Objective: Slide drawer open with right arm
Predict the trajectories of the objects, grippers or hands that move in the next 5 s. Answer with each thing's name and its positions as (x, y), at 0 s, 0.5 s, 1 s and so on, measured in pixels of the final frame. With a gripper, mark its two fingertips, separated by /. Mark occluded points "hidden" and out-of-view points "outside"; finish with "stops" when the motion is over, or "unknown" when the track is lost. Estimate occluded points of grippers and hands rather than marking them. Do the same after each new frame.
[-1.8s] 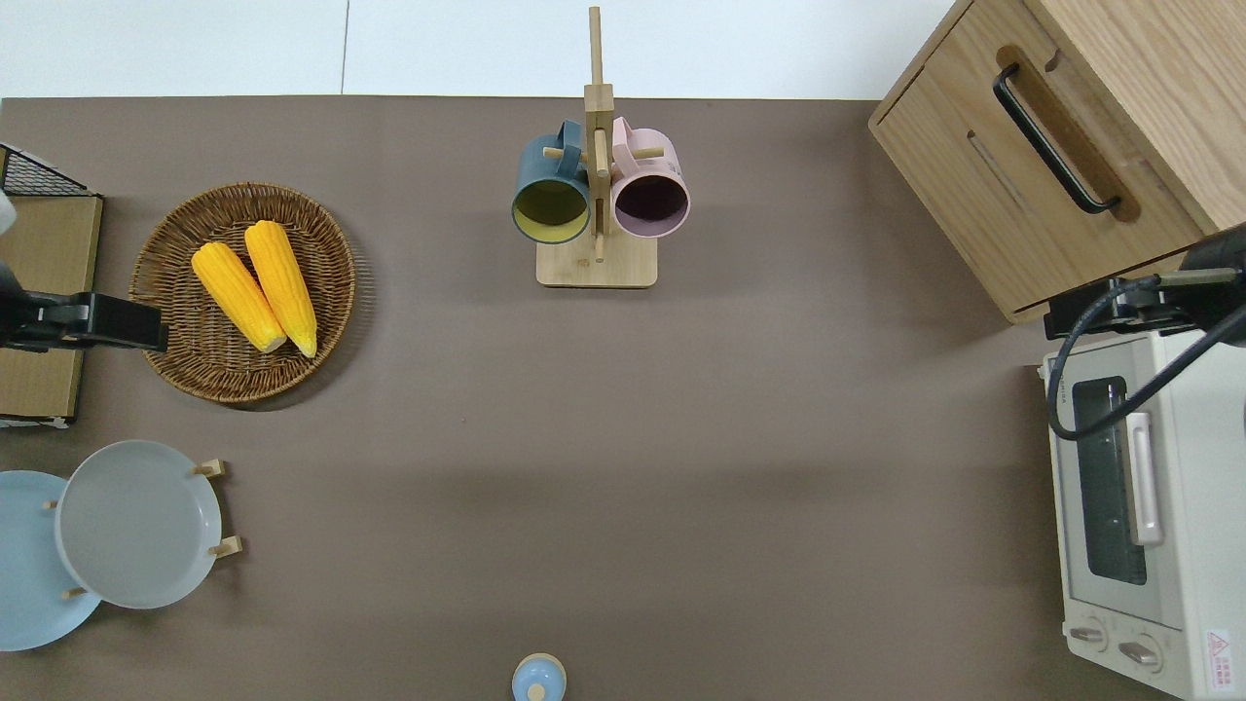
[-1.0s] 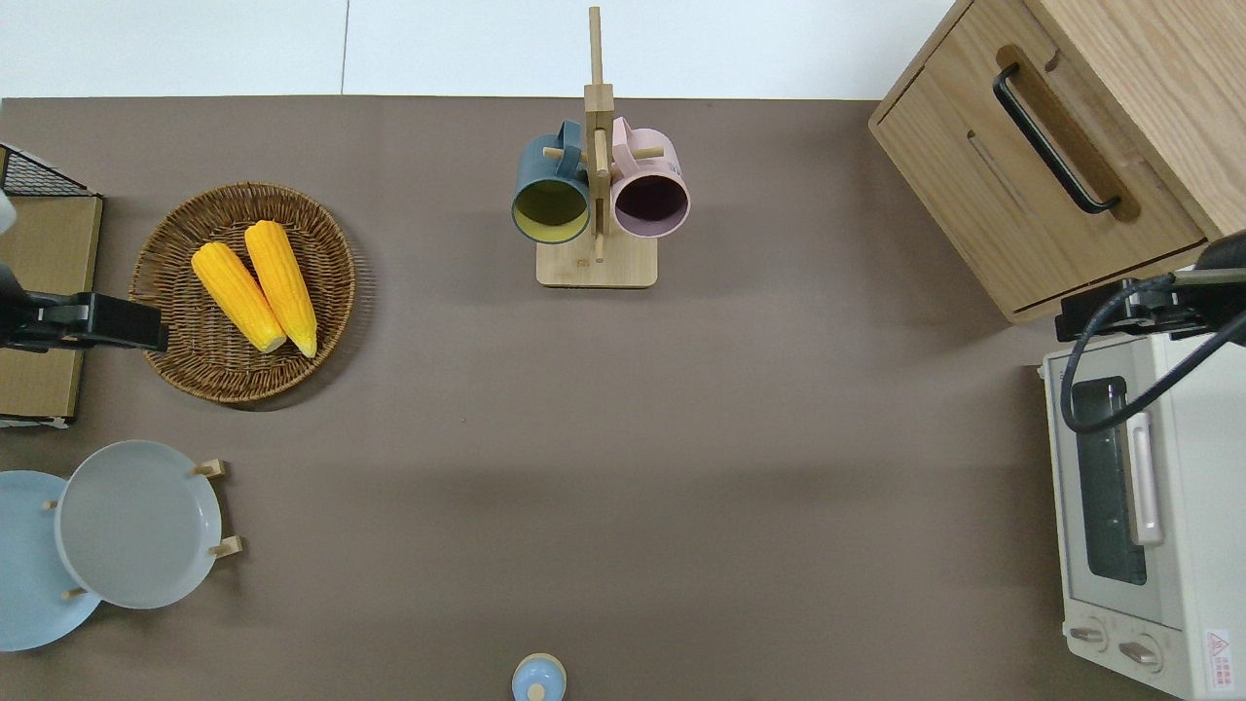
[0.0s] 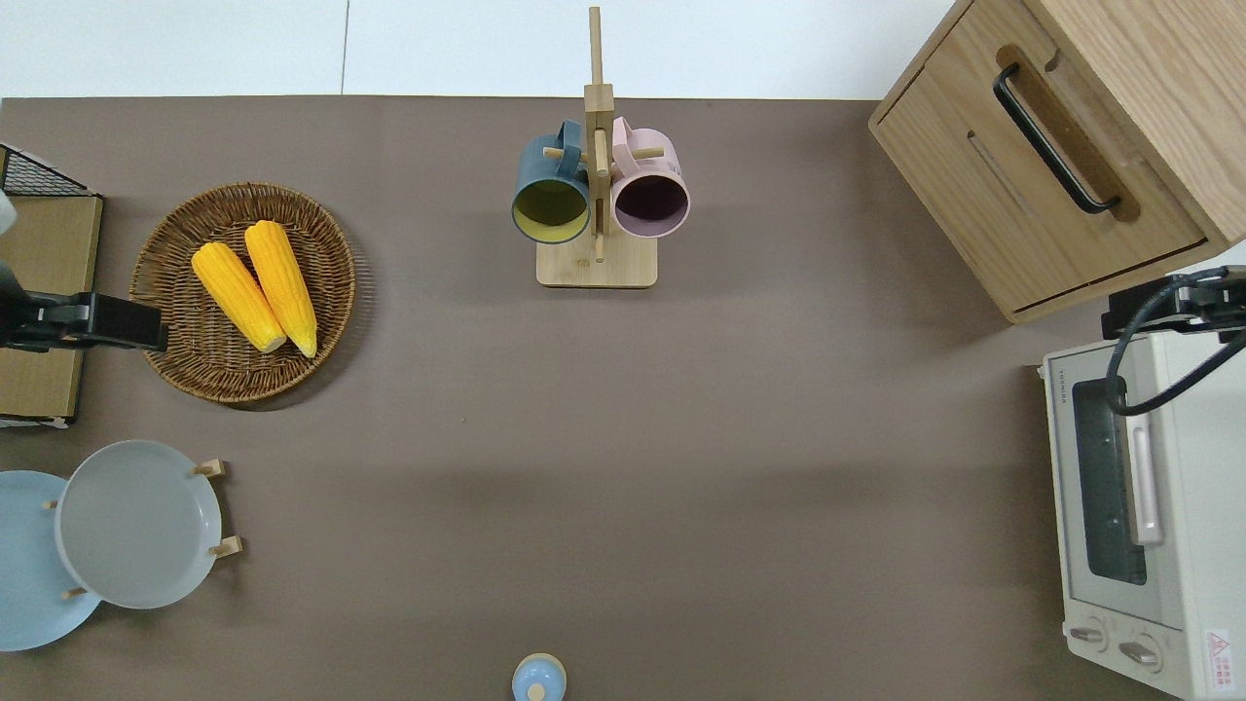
right gripper: (1110, 304)/(1104, 327) outside outside outside (1175, 209)/(1158, 225) (1118, 162)/(1099, 179) (1088, 139)/(1070, 157) (1078, 139)/(1062, 158) (1072, 142)/(1060, 158) (1069, 144)/(1061, 156) (1062, 148)/(1054, 160)

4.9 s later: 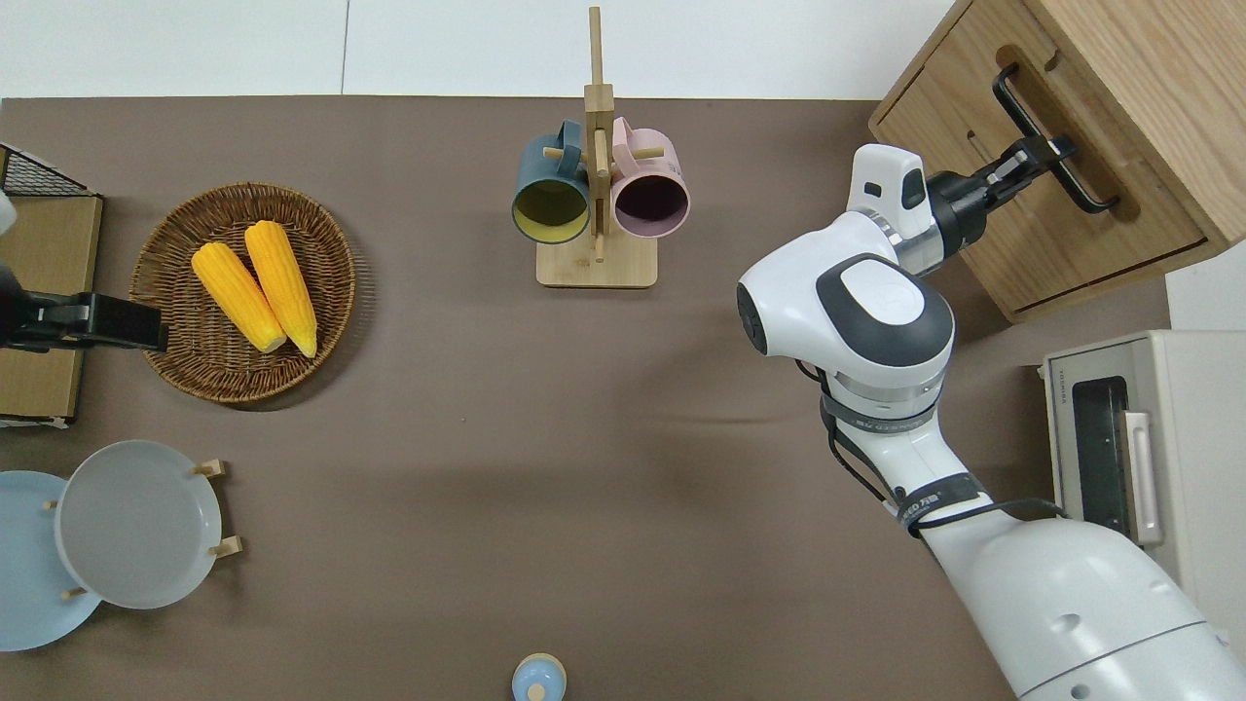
wooden drawer with black handle: (1149, 86) (1127, 99) (1105, 112) (1079, 127) (1049, 145) (1020, 162) (984, 184) (962, 197) stops
small green carton: hidden hidden (1094, 152) (1076, 163) (1045, 182) (1014, 201) (976, 224) (954, 238) stops
right gripper: (1069, 144)/(1061, 156) (1044, 160)/(1036, 172) (1019, 177)/(1011, 188) (988, 195)/(981, 207) (955, 216)/(947, 227) (921, 236)/(913, 248) (877, 263)/(869, 274) (850, 278)/(843, 290) (847, 279)/(841, 290) (845, 280)/(837, 292) (844, 269)/(832, 294)

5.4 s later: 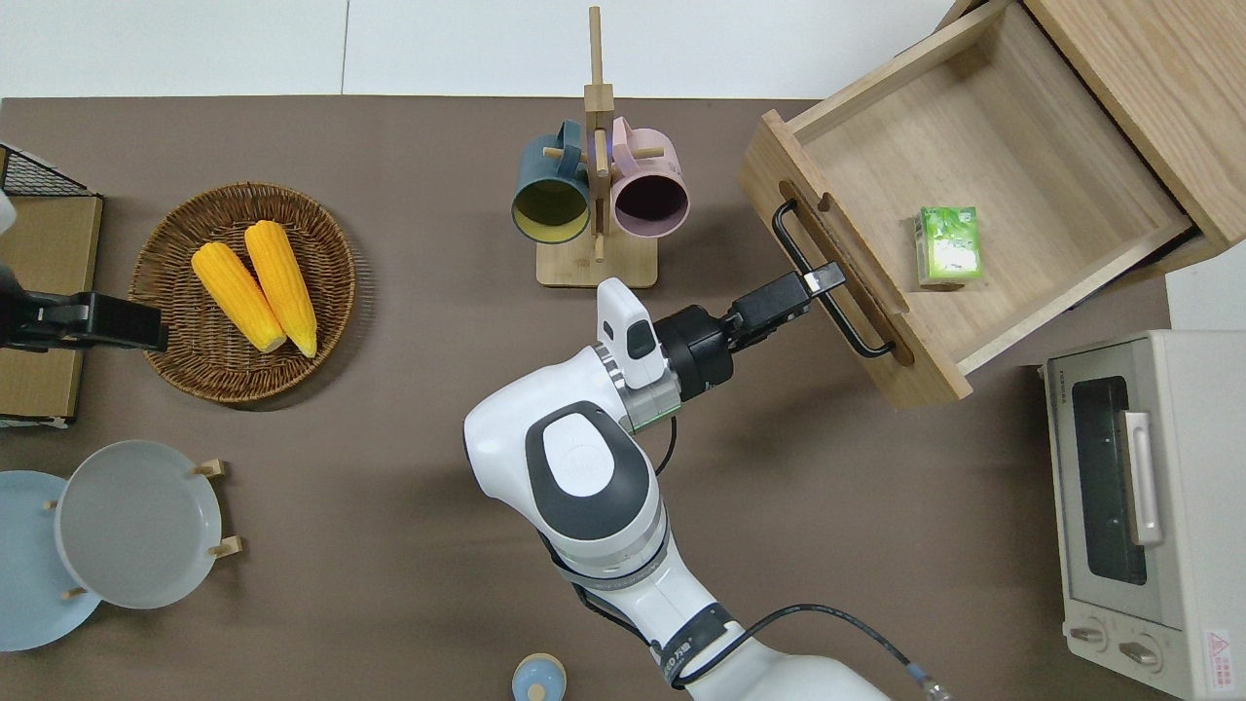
right gripper: (841, 273)/(827, 292) (830, 296)/(818, 310) (841, 315)/(830, 328) (940, 308)/(928, 324) (1030, 288)/(1018, 304) outside outside outside outside outside outside

